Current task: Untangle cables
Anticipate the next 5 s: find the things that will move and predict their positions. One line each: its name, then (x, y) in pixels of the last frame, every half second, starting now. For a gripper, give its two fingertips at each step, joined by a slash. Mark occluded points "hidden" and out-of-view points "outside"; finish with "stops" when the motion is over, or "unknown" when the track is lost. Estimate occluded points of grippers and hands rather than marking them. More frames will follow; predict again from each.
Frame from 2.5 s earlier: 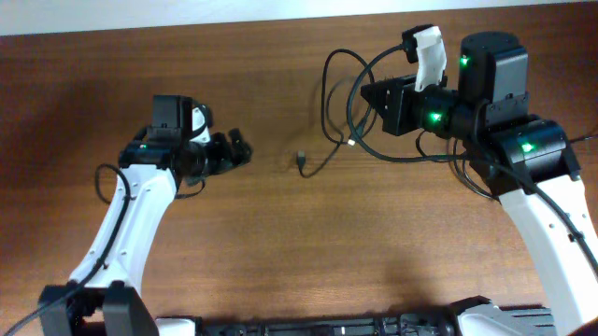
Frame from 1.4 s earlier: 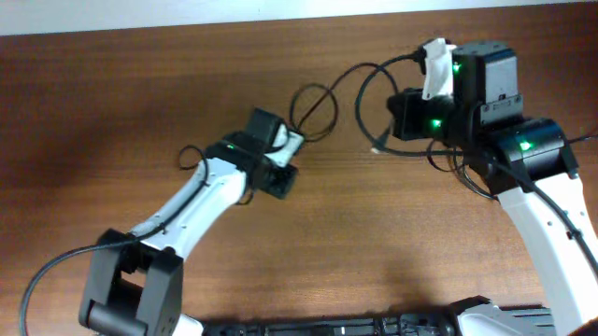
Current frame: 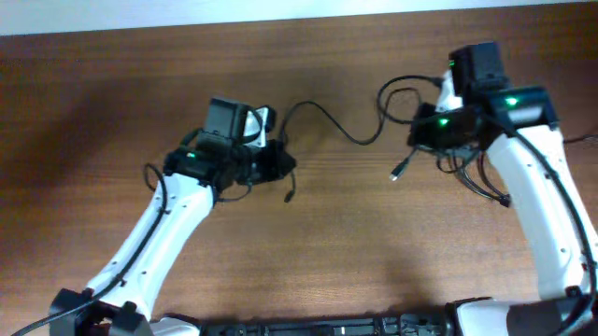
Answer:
short black USB cable: (353, 136) (350, 172) (346, 207) (342, 233) (337, 222) (360, 195) (425, 146) (471, 170) (503, 182) (508, 177) (514, 173)
robot's left gripper: (289, 161)/(291, 160) (249, 158)/(279, 147) (214, 167)/(243, 149) (214, 169)/(243, 151) (214, 170)/(243, 152) (214, 170)/(243, 152) (214, 171)/(243, 152) (214, 171)/(243, 153) (214, 163)/(243, 147) (203, 172)/(248, 170) (174, 195)/(224, 189)
robot's right gripper: (413, 140)/(414, 140) (381, 149)/(381, 149) (375, 185)/(376, 185) (361, 204)/(381, 205) (360, 190)/(375, 194) (359, 189)/(360, 190) (464, 79)/(464, 79) (525, 125)/(547, 147) (452, 122)/(477, 137) (386, 153)/(419, 150) (409, 170)/(459, 165)

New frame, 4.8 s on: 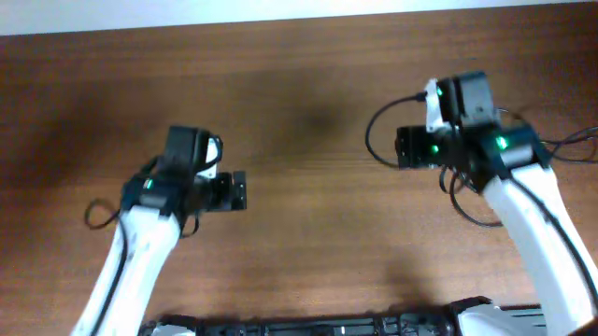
robot's left gripper: (197, 191)/(243, 189) (157, 201)/(210, 192) (157, 201)/(209, 192) (157, 201)/(209, 192) (157, 201)/(209, 192) (157, 201)/(209, 192) (157, 201)/(209, 192) (157, 201)/(209, 192) (157, 201)/(209, 192) (159, 198)/(211, 189) (156, 193)/(205, 187)
robot's right gripper: (397, 145)/(435, 142) (416, 173)/(468, 168) (399, 175)/(447, 171) (406, 172)/(456, 168) (452, 178)/(512, 177) (450, 170)/(505, 171) (453, 167)/(506, 170) (430, 181)/(481, 180) stops

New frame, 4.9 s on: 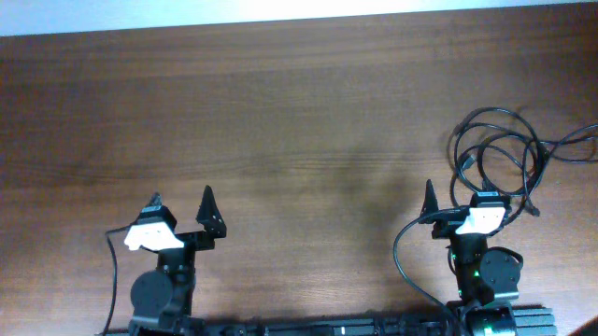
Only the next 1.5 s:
robot's left gripper: (159, 195)/(208, 188) (171, 195)/(221, 197) stops

